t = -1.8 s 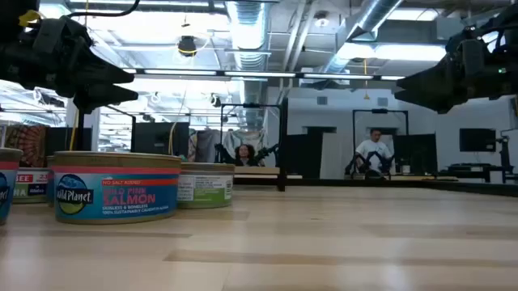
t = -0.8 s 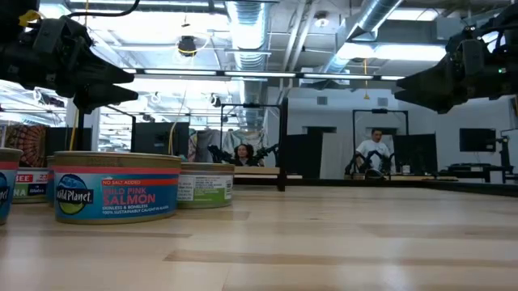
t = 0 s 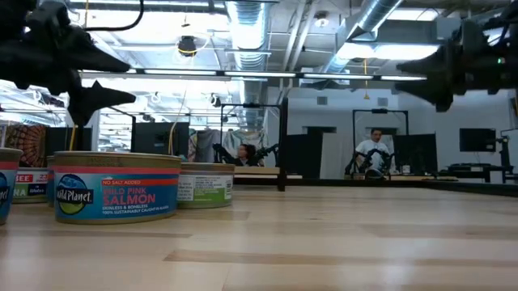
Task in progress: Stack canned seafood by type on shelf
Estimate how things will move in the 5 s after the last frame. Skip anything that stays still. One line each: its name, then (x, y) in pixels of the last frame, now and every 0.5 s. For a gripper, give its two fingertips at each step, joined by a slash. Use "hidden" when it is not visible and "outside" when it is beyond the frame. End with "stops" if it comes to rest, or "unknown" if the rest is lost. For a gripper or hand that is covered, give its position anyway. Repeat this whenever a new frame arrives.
robot's left gripper: (133, 100)/(128, 73) (135, 102)/(133, 78) (126, 54)/(99, 27) (163, 63)/(153, 51) (194, 95)/(185, 87) (221, 123)/(214, 119) (234, 156)/(227, 158) (238, 153)/(233, 153) (249, 165)/(242, 172) (265, 167)/(260, 177) (258, 131)/(264, 132)
robot's right gripper: (396, 66)/(394, 84) (399, 50)/(394, 74) (396, 45)/(390, 72) (383, 33)/(372, 61) (364, 52)/(356, 78) (351, 101)/(347, 119) (372, 113)/(364, 125) (362, 92)/(355, 109) (373, 87)/(361, 106) stops

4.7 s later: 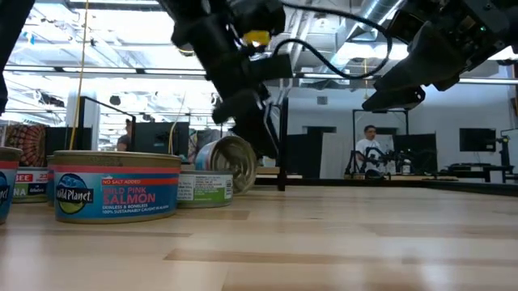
blue salmon can: (227, 166) (223, 166) (219, 166) (213, 145) (205, 120) (179, 128) (160, 144) (158, 146) (166, 146) (195, 144) (211, 147)
robot's left gripper: (279, 146)/(277, 152) (238, 134)/(247, 135) (217, 143)/(233, 143) (201, 170)/(208, 171) (196, 128)/(199, 128) (165, 137)/(175, 133) (147, 142)/(163, 139) (147, 141)/(166, 138) (160, 149)/(171, 147) (195, 147)/(204, 138) (202, 154)/(215, 143)
robot's right gripper: (373, 90)/(362, 108) (374, 89)/(362, 107) (381, 86)/(366, 104) (378, 80)/(364, 99) (378, 81)/(364, 101) (373, 68)/(360, 90) (369, 59)/(356, 84) stops

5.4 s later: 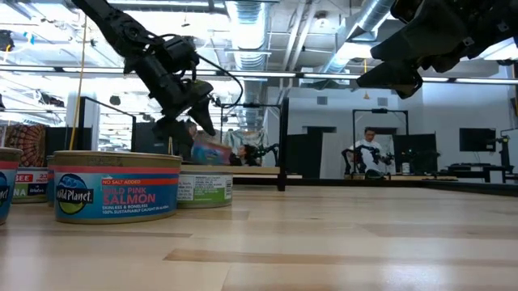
robot's left gripper: (193, 146)/(211, 137) (219, 89)/(225, 86) (160, 43)/(147, 24) outside outside outside outside outside (43, 13)/outside (45, 46)/outside (42, 100)/outside
robot's right gripper: (369, 58)/(356, 84) (343, 69)/(344, 95) (274, 58)/(284, 81) (184, 18)/(200, 50) (172, 45)/(191, 73) (174, 43)/(193, 69) (171, 23)/(190, 46) (152, 11)/(176, 42) (144, 47)/(170, 75) (138, 55)/(164, 82) (181, 86)/(200, 102)

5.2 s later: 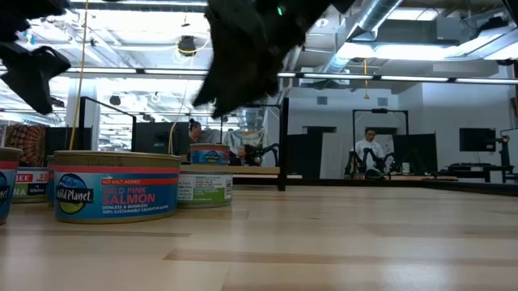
green and white tuna can: (202, 186) (202, 186) (202, 186) (202, 186) (202, 186) (202, 186) (202, 186) (206, 188) (210, 188) (211, 188) (214, 187)
robot's left gripper: (49, 114)/outside (2, 129)/outside outside (49, 75)/outside (55, 27)/outside (99, 34)/(51, 14) (52, 12)/outside (49, 21)/outside (49, 24)/outside (53, 27)/outside (56, 32)/outside
robot's right gripper: (198, 110)/(215, 120) (236, 114)/(249, 125) (239, 98)/(255, 112) (227, 87)/(245, 104) (236, 112)/(256, 129) (234, 134)/(258, 148) (221, 160)/(247, 167) (249, 184)/(274, 184) (249, 158)/(274, 163) (233, 160)/(258, 164) (239, 176)/(264, 178)

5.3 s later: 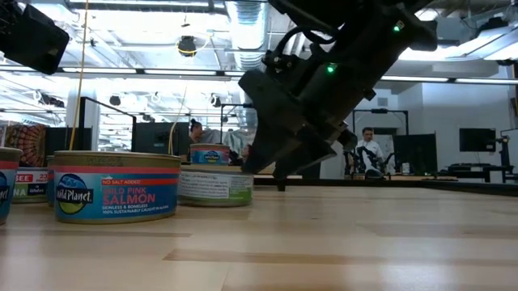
green and white tuna can: (215, 187) (236, 174) (254, 163) (251, 164) (245, 165) (246, 165) (246, 165) (236, 165) (222, 164) (218, 164) (215, 164)
robot's left gripper: (56, 34)/outside (53, 39)/outside (53, 41)/outside (53, 42)/outside (48, 42)/outside (48, 43)/outside (48, 44)/outside (48, 48)/outside (47, 55)/outside (36, 55)/outside (38, 57)/outside
robot's right gripper: (257, 187)/(284, 187) (266, 195)/(293, 193) (280, 205)/(305, 201) (267, 192)/(293, 189) (252, 172)/(277, 170) (252, 171)/(277, 170) (251, 171)/(277, 169) (251, 172)/(275, 171) (239, 146)/(259, 145) (212, 97)/(223, 106) (208, 99)/(218, 108)

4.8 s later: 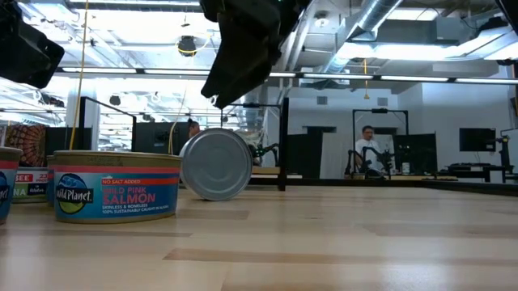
green and white tuna can: (215, 164) (215, 164) (215, 164) (215, 164) (214, 164) (196, 140) (170, 113) (167, 132) (168, 148) (168, 157) (168, 157)
robot's left gripper: (36, 57)/outside (74, 59)/(6, 21) (156, 96)/(146, 82) (210, 118)/(211, 104) (209, 169)/(212, 168) (185, 131)/(183, 131) (156, 102)/(162, 99) (156, 140)/(163, 135) (151, 130)/(168, 124) (166, 80)/(161, 67) (116, 84)/(89, 65)
robot's right gripper: (206, 96)/(219, 106) (210, 107)/(218, 116) (278, 135)/(280, 134) (303, 115)/(305, 119) (301, 107)/(305, 112) (299, 106)/(304, 111) (274, 82)/(282, 92) (264, 65)/(271, 79) (264, 65)/(271, 79) (234, 82)/(247, 98) (169, 129)/(196, 139)

